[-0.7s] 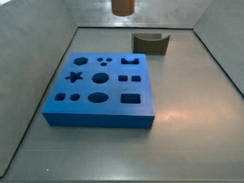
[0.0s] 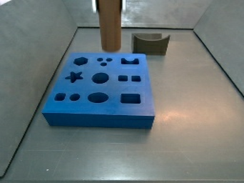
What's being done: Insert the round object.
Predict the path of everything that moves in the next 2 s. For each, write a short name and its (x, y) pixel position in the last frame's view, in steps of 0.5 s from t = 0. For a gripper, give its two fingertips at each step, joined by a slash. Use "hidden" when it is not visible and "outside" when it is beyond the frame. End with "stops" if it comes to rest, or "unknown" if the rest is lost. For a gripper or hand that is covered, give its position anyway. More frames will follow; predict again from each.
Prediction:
brown cylinder: (111, 23) (105, 50) (101, 60) (100, 60) (99, 61)
robot gripper: (96, 12)/(122, 12) (93, 44)/(116, 44) (90, 54)/(112, 55) (88, 55)/(110, 56) (87, 57)/(109, 57)

